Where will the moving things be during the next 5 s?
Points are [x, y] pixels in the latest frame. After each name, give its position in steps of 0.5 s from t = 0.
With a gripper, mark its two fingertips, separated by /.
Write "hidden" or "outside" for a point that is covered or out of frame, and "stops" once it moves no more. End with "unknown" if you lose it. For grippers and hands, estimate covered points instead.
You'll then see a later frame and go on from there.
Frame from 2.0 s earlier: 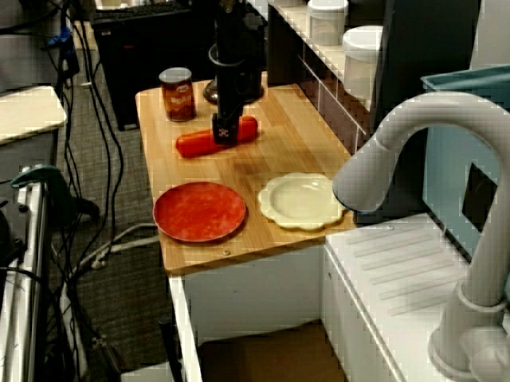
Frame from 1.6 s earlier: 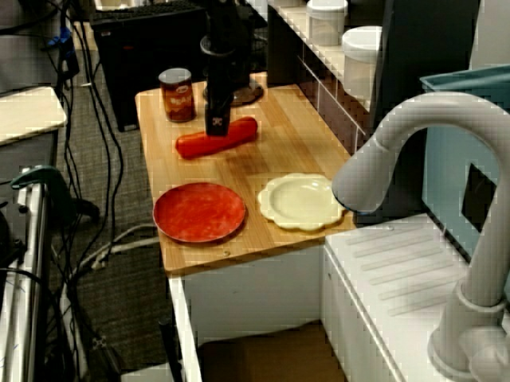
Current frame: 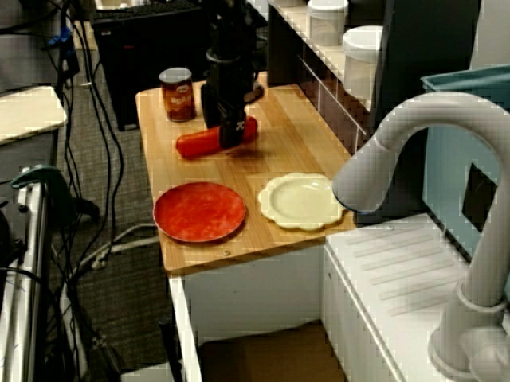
red toy sausage: [217, 138] [214, 137] [211, 136] [227, 140] [254, 154] [280, 175] [284, 182] stops
black robot gripper: [232, 146]/[213, 125] [225, 147]/[213, 127] [218, 149]/[213, 130] [231, 155]/[230, 135] [256, 171]/[254, 150] [284, 193]/[282, 170] [285, 199]/[284, 174] [264, 174]/[265, 148] [234, 135]/[235, 110] [214, 112]/[214, 90] [199, 97]/[201, 76]

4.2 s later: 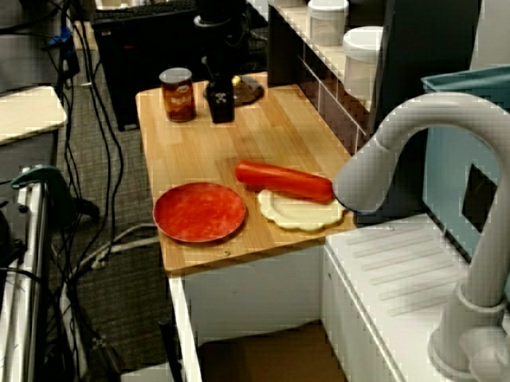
orange can with grey lid: [178, 95] [178, 95] [178, 95] [178, 95] [178, 95] [178, 95] [178, 95] [178, 95] [178, 95] [189, 98] [208, 109]
black robot gripper: [222, 121]/[222, 98] [208, 106]/[209, 84] [193, 91]/[196, 71] [178, 75]/[183, 58] [171, 70]/[180, 54] [165, 68]/[179, 53] [158, 65]/[178, 53] [152, 75]/[177, 62] [151, 88]/[179, 76] [160, 94]/[190, 83] [179, 110]/[209, 98]

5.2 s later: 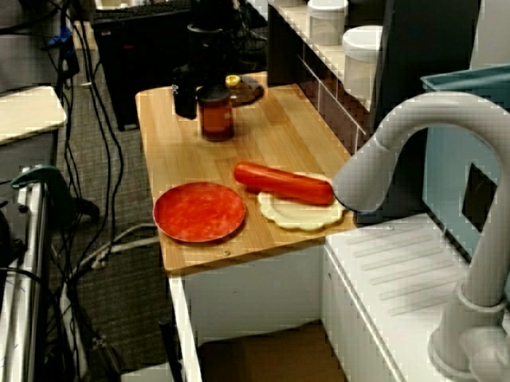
orange can with grey lid: [215, 113] [229, 122] [245, 134] [251, 141] stops
black robot gripper: [186, 117]/[217, 103] [198, 124]/[229, 111] [213, 139]/[244, 125] [217, 153]/[250, 139] [212, 143]/[243, 129] [201, 119]/[227, 105] [197, 105]/[220, 88] [206, 108]/[228, 87] [222, 129]/[239, 101] [247, 152]/[257, 123] [271, 172]/[277, 142]

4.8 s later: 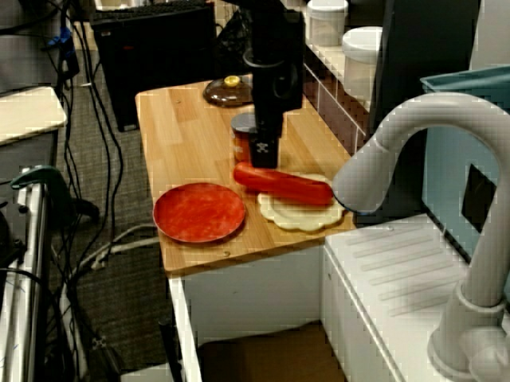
red toy sausage: [283, 184] [283, 184] [282, 183] [273, 173] [259, 156] [230, 137] [186, 128] [175, 149] [188, 173] [199, 198] [206, 213]
black robot gripper: [265, 166]/[272, 136] [275, 179]/[281, 150] [270, 189]/[276, 165] [259, 183]/[266, 161] [244, 166]/[254, 145] [212, 146]/[224, 127] [164, 135]/[183, 118] [153, 157]/[174, 138] [165, 183]/[185, 162] [177, 212]/[197, 186] [182, 232]/[204, 199]

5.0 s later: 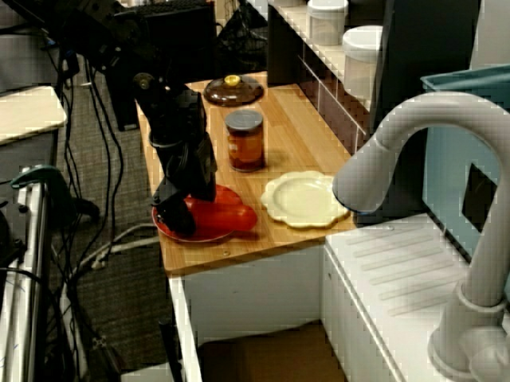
orange can with grey lid: [245, 141] [245, 141] [245, 141] [245, 141] [245, 141] [245, 141] [245, 141] [244, 140] [238, 135] [232, 130] [226, 126]
black robot gripper: [182, 232]/[204, 199] [173, 221]/[197, 191] [168, 186]/[193, 160] [175, 158]/[198, 134] [195, 144]/[214, 123] [225, 150]/[238, 136] [254, 154]/[262, 146] [266, 164]/[273, 157] [258, 158]/[265, 151] [250, 151]/[257, 145] [241, 145]/[249, 138]

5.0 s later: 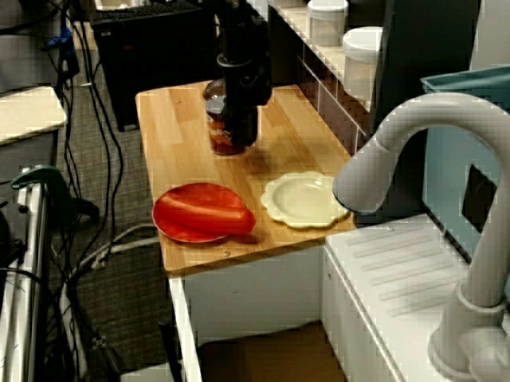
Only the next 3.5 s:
orange can with grey lid: [226, 126] [213, 118] [201, 113] [196, 112] [195, 112] [194, 111] [194, 111] hidden
black robot gripper: [241, 145]/[249, 138] [231, 126]/[239, 121] [221, 117]/[229, 112] [218, 124]/[228, 115] [220, 137]/[234, 121] [222, 149]/[240, 127] [208, 160]/[229, 134] [193, 169]/[215, 140]

